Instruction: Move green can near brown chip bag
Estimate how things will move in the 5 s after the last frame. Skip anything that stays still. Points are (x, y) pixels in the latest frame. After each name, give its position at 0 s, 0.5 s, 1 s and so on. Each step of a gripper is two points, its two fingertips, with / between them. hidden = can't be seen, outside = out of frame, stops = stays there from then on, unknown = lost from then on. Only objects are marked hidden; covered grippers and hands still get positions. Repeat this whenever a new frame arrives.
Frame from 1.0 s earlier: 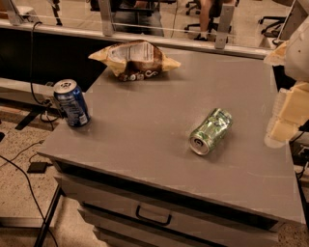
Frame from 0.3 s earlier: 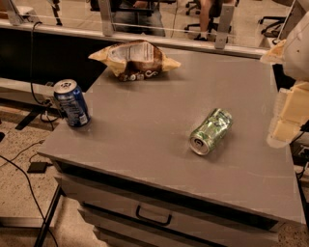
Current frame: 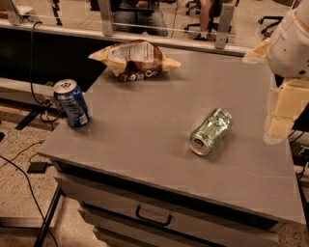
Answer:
green soda can: (211, 132) (211, 132) (211, 132) (211, 132) (211, 132) (211, 132) (212, 133) (210, 134) (208, 128) (210, 113) (209, 104)
robot gripper: (243, 60)/(273, 142) (223, 65)/(272, 141) (218, 67)/(270, 141) (207, 82)/(270, 143) (196, 97)/(267, 146) (189, 112)/(253, 150) (194, 129)/(230, 149) (192, 129)/(224, 148) (191, 124)/(220, 142) (195, 108)/(223, 128) (195, 98)/(222, 119)

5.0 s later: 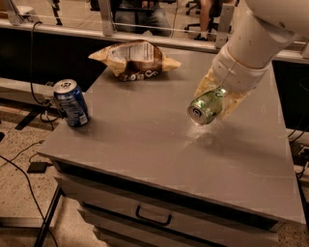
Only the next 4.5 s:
green soda can: (209, 104) (204, 99) (199, 95) (187, 90) (175, 84) (165, 85) (163, 86) (164, 86) (165, 86) (166, 87)
robot gripper: (195, 98)/(222, 119) (190, 93)/(215, 114) (185, 87)/(209, 109) (175, 82)/(196, 103) (164, 76)/(183, 97) (154, 77)/(172, 97) (148, 68)/(178, 104) (144, 56)/(187, 109) (145, 54)/(188, 105) (165, 34)/(202, 91)

